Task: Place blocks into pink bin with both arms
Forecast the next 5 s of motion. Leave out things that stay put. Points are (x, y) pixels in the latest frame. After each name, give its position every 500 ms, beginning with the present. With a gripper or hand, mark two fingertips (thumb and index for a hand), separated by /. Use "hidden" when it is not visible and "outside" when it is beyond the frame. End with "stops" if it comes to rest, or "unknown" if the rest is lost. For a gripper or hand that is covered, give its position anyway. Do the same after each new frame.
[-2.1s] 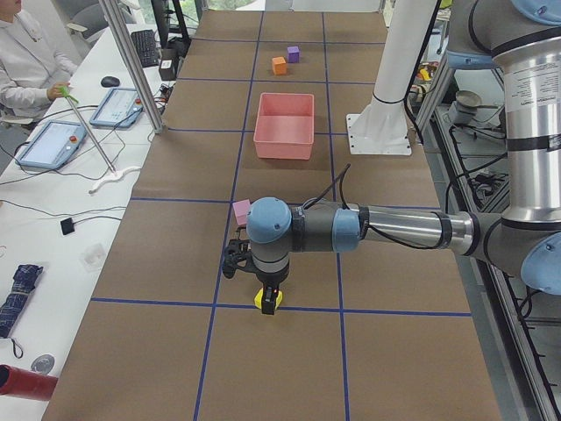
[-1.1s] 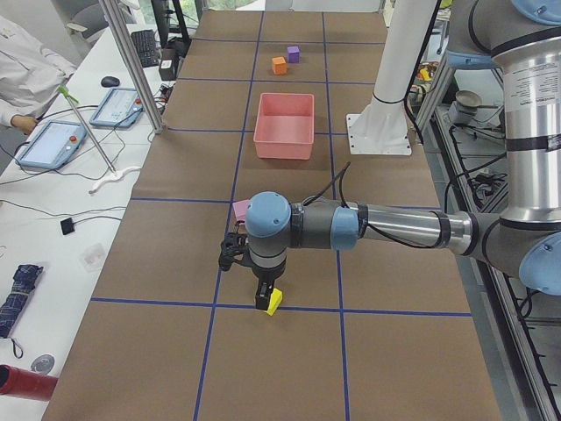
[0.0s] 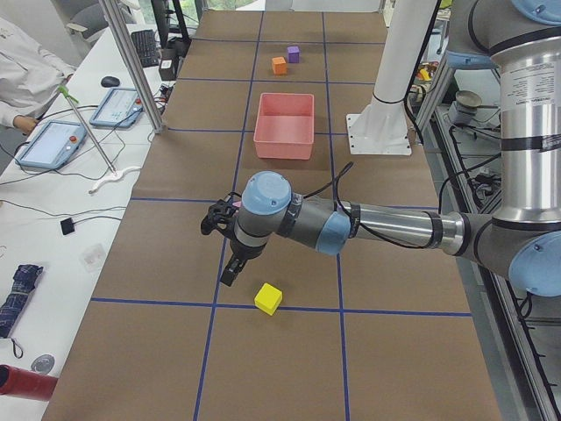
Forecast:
yellow block: (268, 299) (268, 299) (268, 299) (268, 299) (268, 299) (268, 299) (268, 299) (268, 299) (268, 299) (262, 276) (250, 236)
robot's left gripper: (229, 281)/(247, 254) (234, 289)/(253, 264) (249, 299)/(266, 274) (259, 304)/(275, 280) (264, 306)/(279, 282) (262, 309)/(277, 285) (264, 309)/(278, 286) (265, 312)/(280, 289) (263, 309)/(277, 289) (263, 307)/(275, 291) (249, 275)/(260, 262)

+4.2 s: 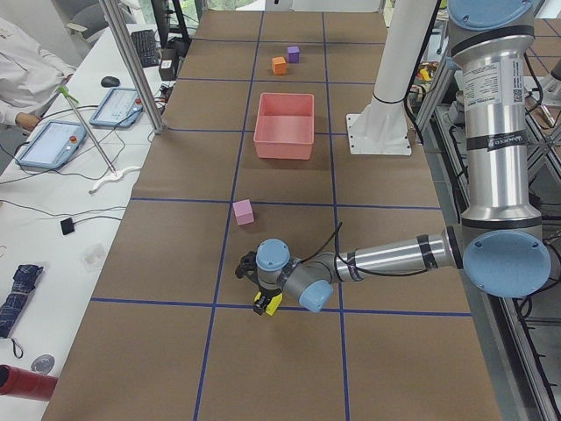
yellow block: (268, 299) (257, 259) (245, 218) (240, 178) (263, 139) (280, 109) (280, 115) (280, 122) stops
orange block: (279, 66) (279, 66) (279, 66) (279, 66) (279, 66) (279, 66) (279, 66) (279, 66) (276, 63) (273, 61) (270, 58)
robot's left gripper: (263, 310)/(277, 290) (260, 297)/(271, 283) (238, 251)/(248, 238) (235, 182)/(243, 169) (262, 130)/(266, 120) (280, 117)/(284, 104) (265, 130)/(274, 117) (248, 153)/(261, 139) (248, 153)/(260, 140) (247, 153)/(260, 139) (236, 164)/(251, 151)
robot's right gripper: (276, 5)/outside (276, 5)/outside (276, 4)/outside (276, 5)/outside (274, 10)/(271, 3) (272, 25)/(270, 18) (274, 48)/(271, 40) (280, 63)/(276, 54) (281, 69)/(277, 60) (278, 72)/(276, 65) (270, 63)/(269, 58)

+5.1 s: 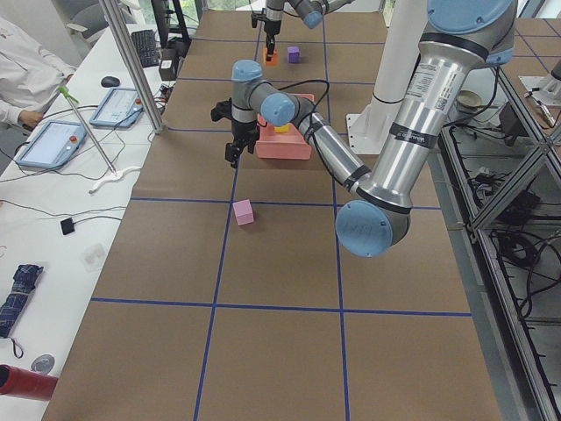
pink block: (243, 212) (243, 212) (243, 212) (243, 212) (243, 212) (243, 212) (243, 212) (243, 212) (244, 199) (245, 186) (246, 173)
orange block: (270, 58) (275, 72) (279, 86) (278, 109) (272, 132) (270, 132) (270, 132) (270, 132) hidden hidden hidden
robot's left gripper: (235, 168)/(250, 154) (228, 204)/(246, 189) (224, 219)/(241, 204) (223, 214)/(240, 199) (223, 207)/(239, 191) (228, 202)/(247, 189) (227, 205)/(249, 196) (229, 212)/(250, 205) (229, 218)/(251, 212) (237, 219)/(252, 214) (240, 184)/(252, 177)
robot's right gripper: (269, 62)/(268, 57) (266, 62)/(268, 57) (274, 83)/(277, 77) (281, 108)/(284, 100) (277, 104)/(282, 93) (264, 82)/(266, 71) (257, 66)/(257, 55) (256, 60)/(254, 50) (256, 60)/(255, 50) (256, 59)/(254, 48) (254, 46)/(250, 36)

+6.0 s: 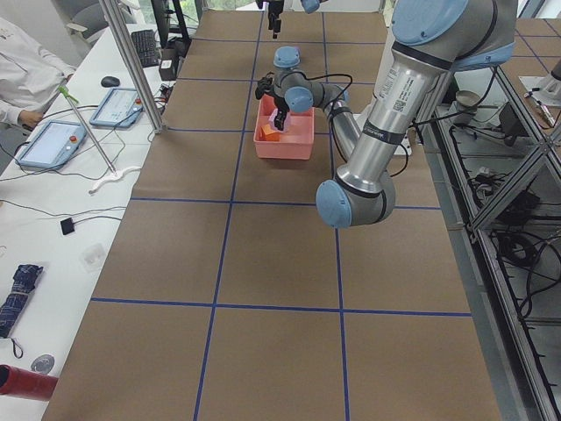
pink block: (280, 120) (286, 136) (289, 143) (289, 143) (289, 143) (289, 143) (289, 143) (289, 143) hidden hidden (289, 143)
purple block: hidden hidden hidden hidden hidden hidden hidden (290, 56) (281, 59) (274, 66) (283, 81)
robot's left gripper: (281, 131)/(286, 120) (292, 130)/(300, 115) (270, 137)/(282, 125) (265, 140)/(278, 128) (265, 140)/(278, 127) (265, 140)/(278, 128) (265, 140)/(278, 128) (262, 144)/(276, 131) (234, 181)/(253, 166) (217, 262)/(236, 238) (219, 305)/(238, 276)
robot's right gripper: (275, 39)/(271, 31) (283, 36)/(280, 27) (287, 40)/(285, 32) (293, 48)/(290, 40) (296, 52)/(293, 44) (298, 57)/(295, 49) (297, 62)/(293, 54) (293, 62)/(290, 57) (283, 63)/(281, 58) (270, 68)/(271, 62) (283, 87)/(285, 81)

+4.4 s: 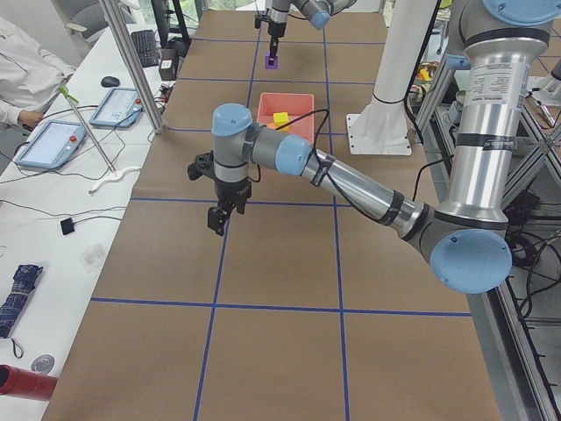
purple block: (272, 61) (280, 76) (289, 96) (298, 116) stops
robot's left gripper: (220, 236)/(240, 217) (218, 301)/(236, 272) (221, 308)/(239, 278) (228, 313)/(245, 283) (249, 329)/(263, 297) (260, 331)/(267, 296) (264, 324)/(271, 290) (270, 325)/(276, 291) stops
robot's right gripper: (271, 66)/(271, 61) (277, 80)/(279, 74) (295, 99)/(297, 91) (291, 93)/(293, 82) (268, 63)/(268, 53) (260, 38)/(258, 28) (268, 25)/(265, 16) (281, 20)/(279, 10) (290, 13)/(288, 4) stops

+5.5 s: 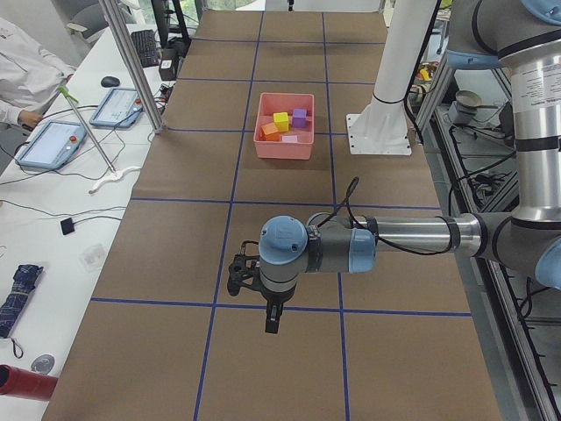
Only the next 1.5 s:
person's hand: (42, 115)/(40, 124) (37, 93)/(38, 102) (32, 72)/(36, 82) outside

